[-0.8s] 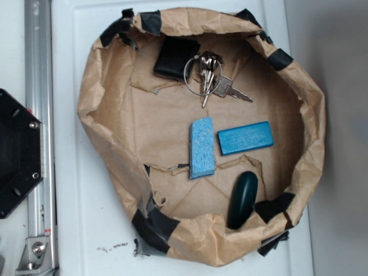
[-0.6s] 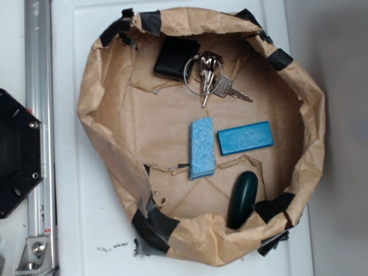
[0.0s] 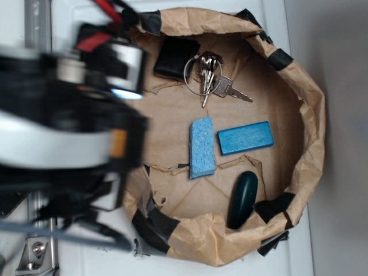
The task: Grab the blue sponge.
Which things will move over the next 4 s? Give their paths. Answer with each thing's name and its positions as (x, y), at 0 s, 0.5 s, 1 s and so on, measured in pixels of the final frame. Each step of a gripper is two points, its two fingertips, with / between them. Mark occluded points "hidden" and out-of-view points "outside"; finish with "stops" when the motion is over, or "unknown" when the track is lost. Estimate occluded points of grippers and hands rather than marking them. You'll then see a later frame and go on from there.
blue sponge: (202, 148) (202, 148) hidden hidden hidden hidden hidden hidden (155, 71)
black robot gripper: (130, 79)/(110, 184) (212, 76)/(188, 147) (214, 99)/(188, 148) (216, 121)/(188, 149) (217, 144)/(189, 151) (213, 146)/(186, 154) (197, 120)/(171, 127) (180, 88)/(154, 93) (169, 68)/(143, 73)

